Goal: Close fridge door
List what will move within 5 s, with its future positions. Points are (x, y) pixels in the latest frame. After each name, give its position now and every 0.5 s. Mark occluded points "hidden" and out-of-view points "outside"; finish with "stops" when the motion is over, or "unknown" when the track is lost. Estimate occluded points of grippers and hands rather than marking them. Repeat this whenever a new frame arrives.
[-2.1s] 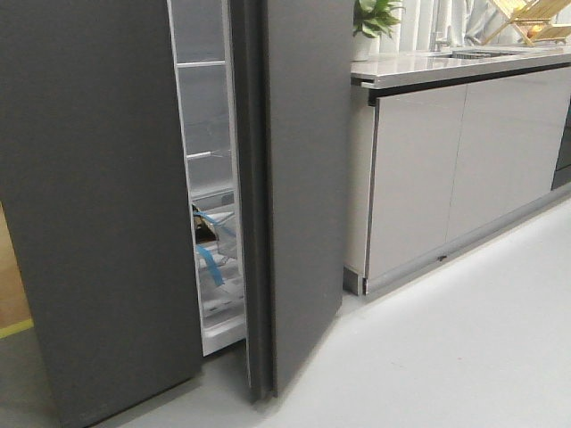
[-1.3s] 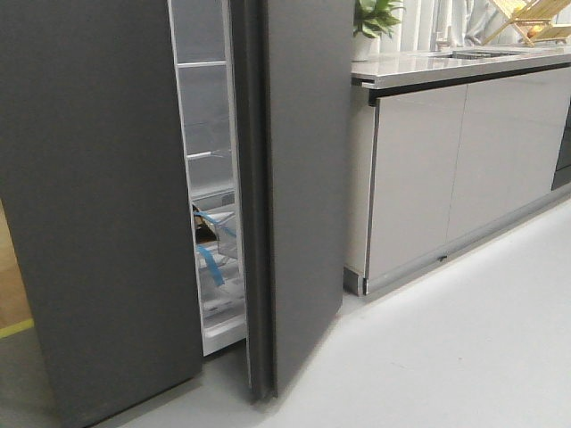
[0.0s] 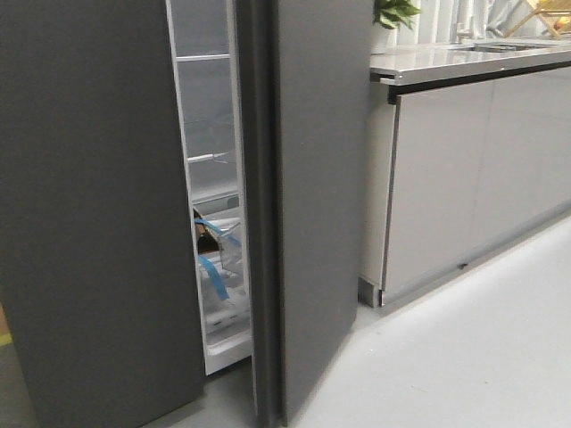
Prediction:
dark gray fridge door: (303, 191) (316, 200) (315, 204) (308, 206) (294, 206) (278, 206) (270, 206) stops

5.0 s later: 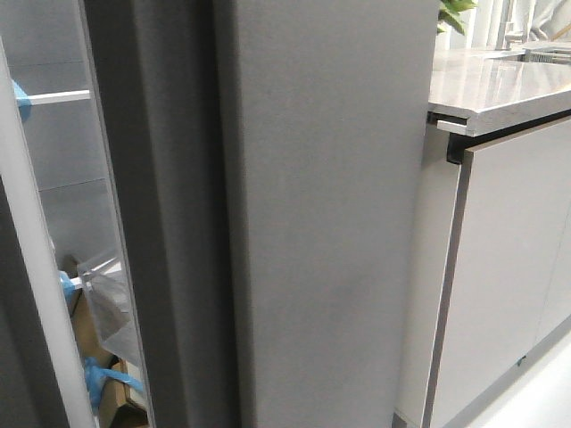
dark gray fridge door: (266, 206) (266, 206) (266, 206) (266, 206) (266, 206) (260, 206) (253, 206) (244, 206) (227, 206) (218, 206) (217, 206)

